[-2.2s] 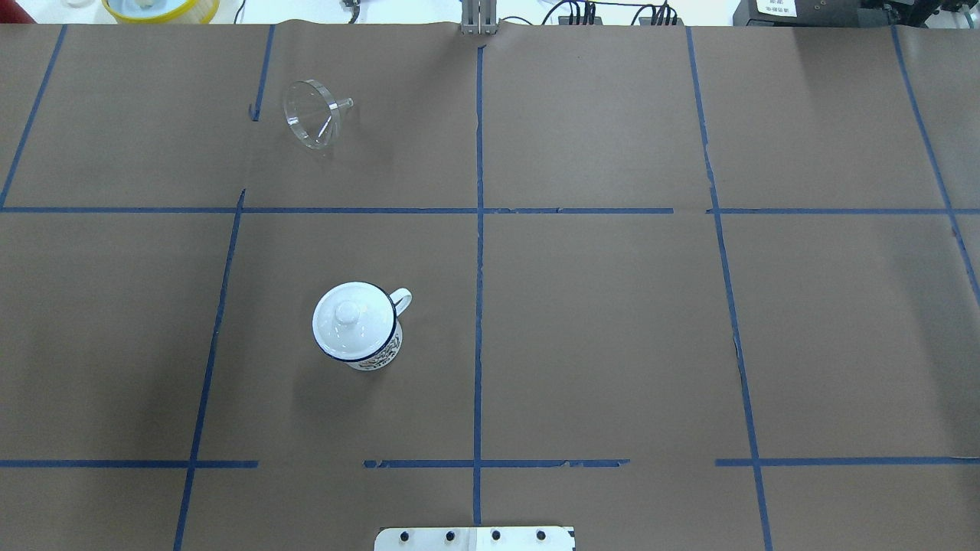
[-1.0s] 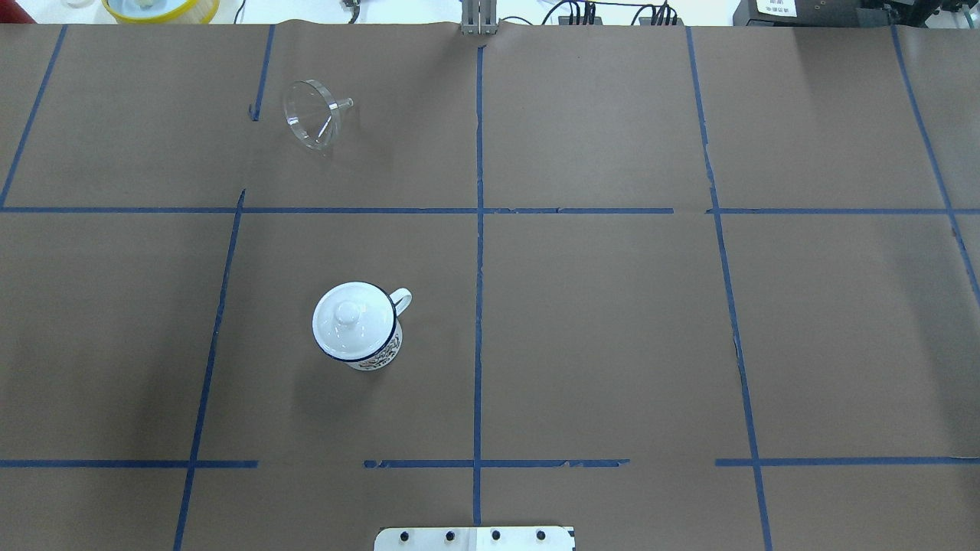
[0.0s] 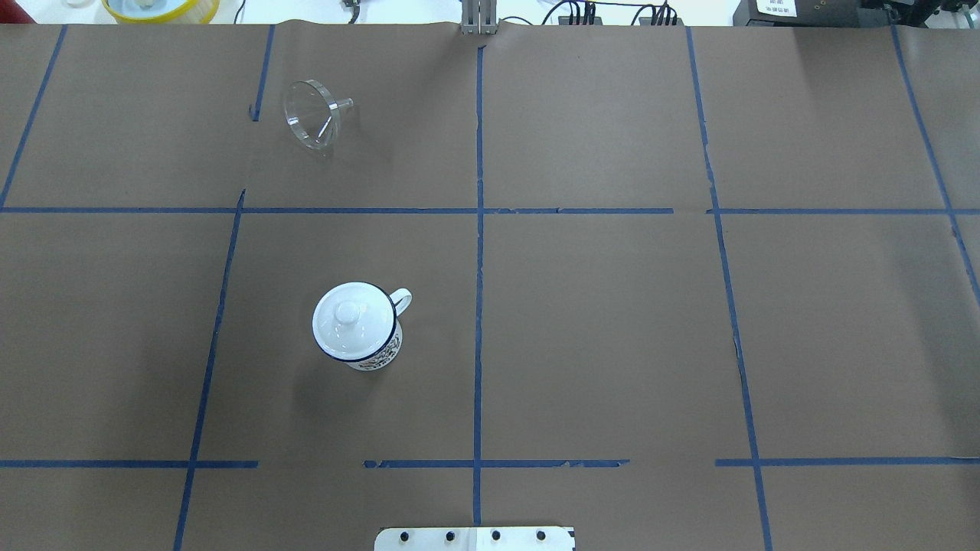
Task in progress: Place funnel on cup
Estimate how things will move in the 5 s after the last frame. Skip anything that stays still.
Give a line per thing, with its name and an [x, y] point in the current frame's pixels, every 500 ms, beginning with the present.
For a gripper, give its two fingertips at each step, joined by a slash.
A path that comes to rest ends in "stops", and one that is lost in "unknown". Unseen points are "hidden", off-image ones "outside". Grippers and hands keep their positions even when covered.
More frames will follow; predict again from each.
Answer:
white round lid with knob: [354, 320] [354, 320] [354, 320] [354, 320] [354, 320] [354, 320] [354, 320] [340, 308] [292, 286] [242, 305] [241, 317]
robot's left gripper: outside [58, 200]/[123, 188] [201, 241]/[268, 227] [279, 299]/[345, 283] [313, 314]/[369, 299] [322, 315]/[369, 303] [329, 315]/[367, 305] [332, 305]/[357, 298] [273, 275]/[300, 266] [209, 302]/[235, 297] [221, 309]/[244, 303]

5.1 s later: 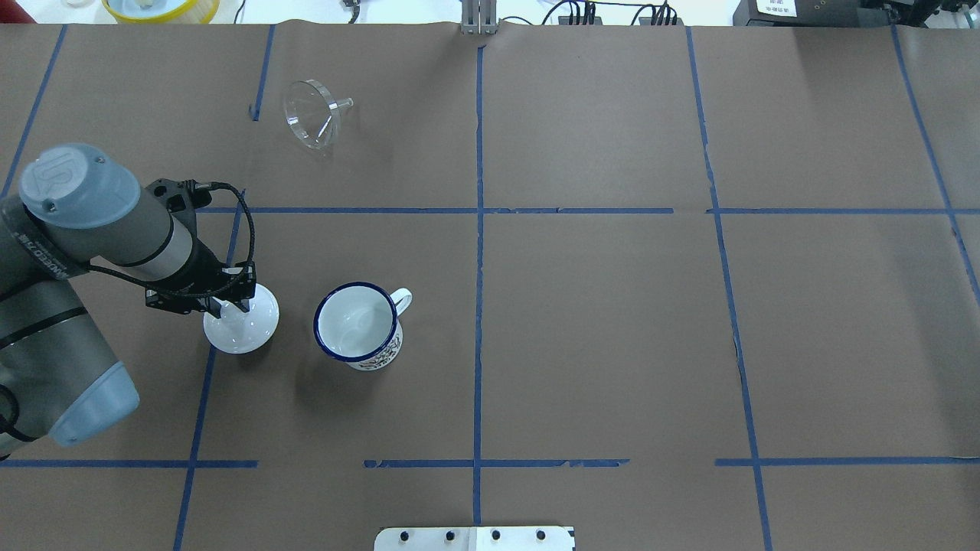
white round lid with knob: [240, 318] [246, 331] [251, 343] stops
clear glass funnel: [315, 113] [315, 113] [315, 113] [315, 113] [315, 113] [315, 113] [315, 113] [315, 113] [315, 113] [319, 103] [323, 92]
robot's left gripper: [223, 312]/[245, 307] [233, 337]/[256, 332] [212, 331]/[270, 315] [191, 216]/[239, 180] [225, 143]/[251, 93] [240, 122]/[262, 71] [269, 100]/[287, 48] [291, 99]/[300, 46] [301, 103]/[309, 55] [309, 92]/[314, 64] [323, 64]/[323, 62]

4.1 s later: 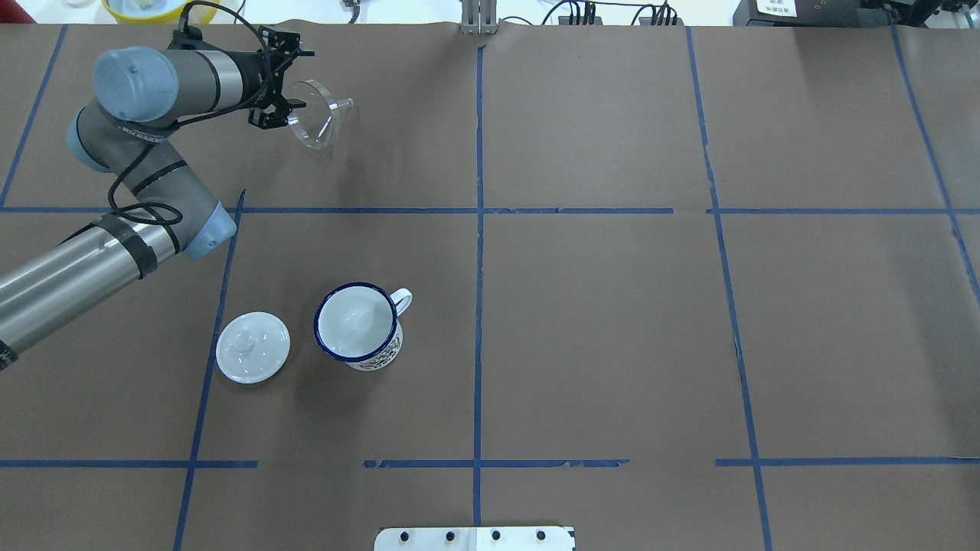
clear glass funnel: [315, 113] [320, 102] [324, 91] [327, 91] [322, 197] [326, 306] [339, 310] [349, 320] stops
robot's left gripper: [302, 103]/[310, 55] [310, 90]/[315, 65] [325, 60]/[325, 58] [329, 46]/[329, 43] [339, 169]/[341, 166] [347, 267]/[348, 264] [360, 271]/[362, 268] [367, 287]/[368, 285] [371, 294]/[373, 291] [367, 293]/[375, 282] [328, 259]/[375, 213]

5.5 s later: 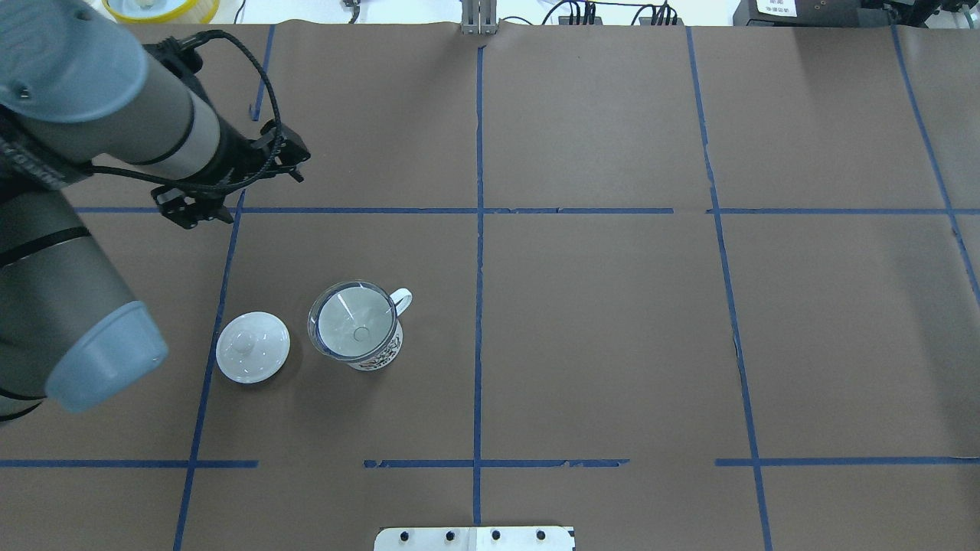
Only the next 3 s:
robot's left gripper: [234, 214]/[297, 177] [138, 242]/[205, 224] outside/[22, 216] outside outside outside outside

